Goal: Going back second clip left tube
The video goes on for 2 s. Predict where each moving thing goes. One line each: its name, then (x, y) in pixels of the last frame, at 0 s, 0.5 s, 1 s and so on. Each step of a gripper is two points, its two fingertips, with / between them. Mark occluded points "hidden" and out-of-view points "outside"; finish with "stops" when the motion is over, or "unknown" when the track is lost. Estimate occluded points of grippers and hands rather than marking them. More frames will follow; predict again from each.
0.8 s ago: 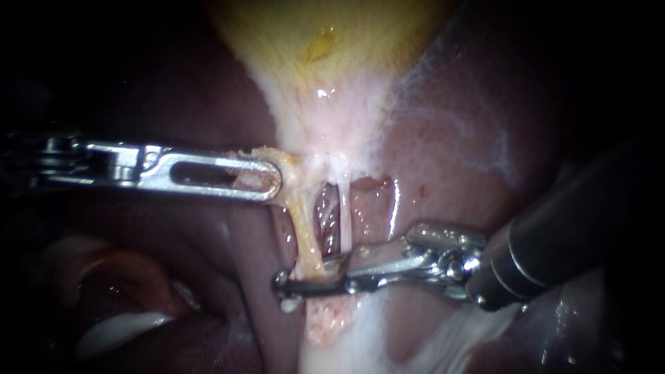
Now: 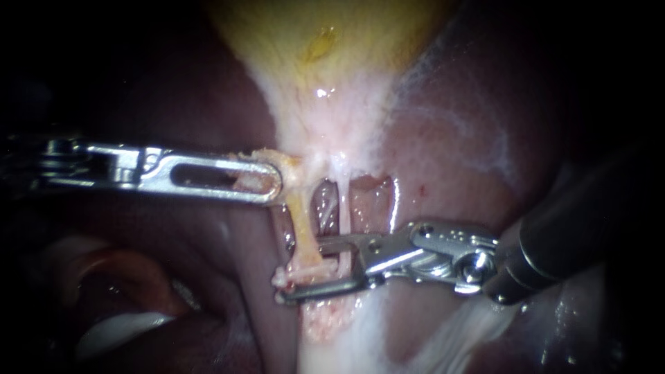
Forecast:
left gripper: (282, 185)/(279, 178) (282, 184)/(280, 177) (282, 186)/(279, 178) (292, 185)/(290, 177) (305, 183)/(303, 176)
right gripper: (279, 298)/(288, 242) (316, 284)/(319, 225) (383, 256)/(381, 192) (402, 250)/(399, 184) (407, 250)/(403, 185)

